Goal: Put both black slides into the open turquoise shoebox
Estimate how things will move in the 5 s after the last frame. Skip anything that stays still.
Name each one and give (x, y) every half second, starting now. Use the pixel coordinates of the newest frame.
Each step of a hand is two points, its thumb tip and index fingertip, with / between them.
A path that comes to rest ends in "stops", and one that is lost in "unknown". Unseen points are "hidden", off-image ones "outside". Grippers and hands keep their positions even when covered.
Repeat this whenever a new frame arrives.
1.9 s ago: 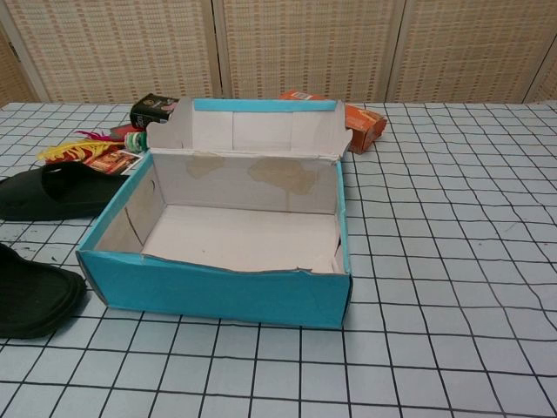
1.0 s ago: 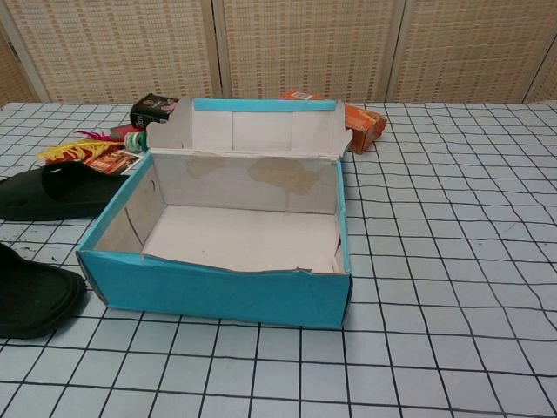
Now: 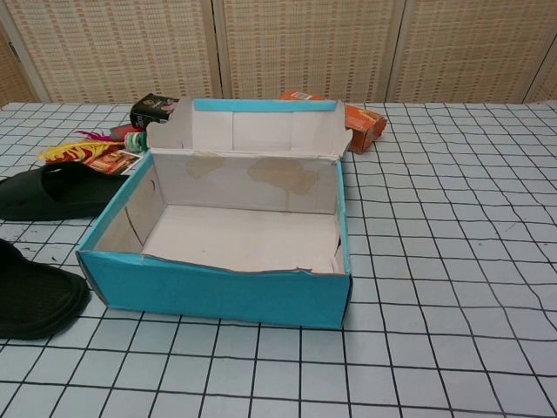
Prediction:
black slide sandal: (14, 291) (7, 288) (3, 281) (2, 257) (2, 178) (92, 120) (219, 128) (264, 168) (244, 187) (222, 197) (211, 225)
open turquoise shoebox: (231, 222) (230, 222) (230, 222) (229, 222) (229, 222) (229, 222) (229, 222) (229, 222) (227, 220) (217, 214) (209, 211)
left robot hand: outside outside outside outside outside (85, 155)/(144, 80) (166, 167)/(216, 99) (225, 196)/(265, 146) (215, 213)/(248, 172) (197, 222)/(229, 185) (197, 253)/(223, 215)

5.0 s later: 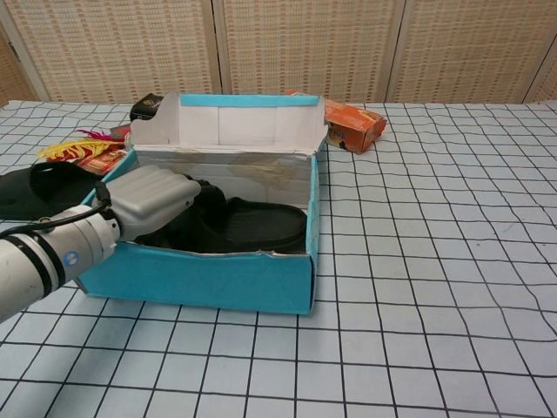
black slide sandal: (211, 225) (238, 235) (255, 243) stops
black slide sandal: (52, 192) (52, 192) (52, 192) (52, 192) (52, 192) (52, 192) (52, 192) (51, 190) (43, 183) (38, 163) (28, 107)
open turquoise shoebox: (209, 211) (231, 226) (248, 235) stops
left robot hand: (197, 253)/(223, 215) (214, 254)/(251, 190) (226, 250)/(279, 159) (168, 137)/(199, 57) (60, 184)/(91, 129) (37, 206)/(66, 152) (38, 210)/(67, 166) (35, 209)/(62, 176) (19, 202)/(44, 170) (11, 181)/(36, 150) (2, 127)/(21, 95)

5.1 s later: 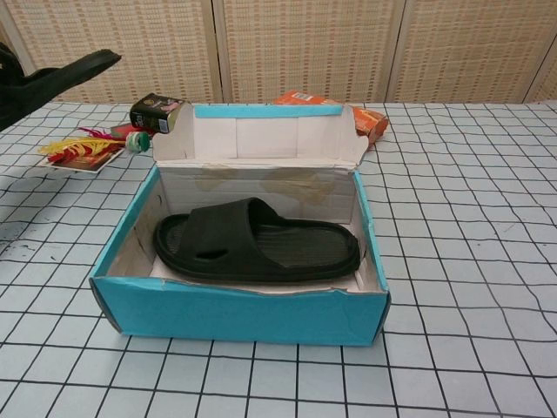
black slide sandal: (255, 243) (255, 243) (255, 243) (254, 243) (252, 242) (245, 246) (246, 251) (221, 242) (210, 243) (213, 250) (212, 250)
black slide sandal: (26, 94) (119, 86) (186, 122) (211, 195) (209, 244) (218, 272) (228, 275) (209, 288) (201, 280) (212, 280) (210, 282)
open turquoise shoebox: (248, 235) (248, 235) (248, 235) (247, 235) (244, 235) (237, 242) (238, 246) (213, 240) (201, 242) (205, 251) (204, 250)
left robot hand: (0, 115)/(17, 82) (74, 107)/(97, 71) (129, 140)/(157, 104) (163, 206)/(196, 172) (178, 250)/(207, 218) (207, 277)/(233, 246) (226, 270)/(245, 242) (218, 288)/(236, 258) (216, 284)/(260, 232) (211, 262)/(274, 199) (192, 257)/(258, 191)

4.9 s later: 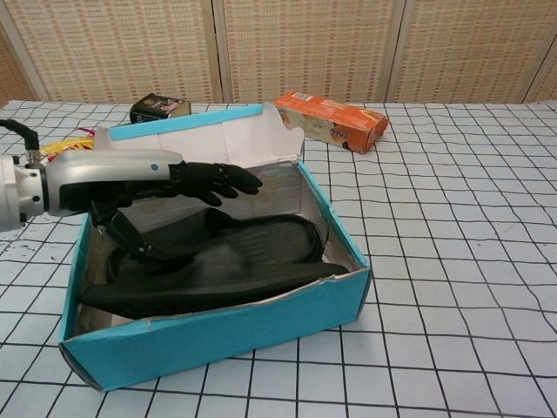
black slide sandal: (213, 250) (209, 250) (196, 257) (202, 268) (208, 278) (212, 280) (214, 279) (213, 279) stops
black slide sandal: (211, 282) (207, 280) (201, 286) (213, 297) (223, 318) (226, 323) (227, 318) stops
open turquoise shoebox: (205, 251) (200, 249) (188, 255) (195, 268) (205, 280) (209, 283) (211, 282) (211, 281) stops
left robot hand: (193, 257)/(262, 185) (188, 255)/(245, 216) (178, 285)/(242, 236) (186, 280)/(254, 217) (192, 301)/(262, 231) (195, 305)/(265, 235) (198, 293)/(265, 223) (199, 289)/(264, 218) (193, 273)/(262, 195) (167, 209)/(240, 128) (127, 147)/(195, 67)
right robot hand: outside outside outside outside outside outside outside (436, 377)/(334, 275) (414, 373)/(318, 278) (409, 363)/(314, 270) (443, 311)/(352, 202)

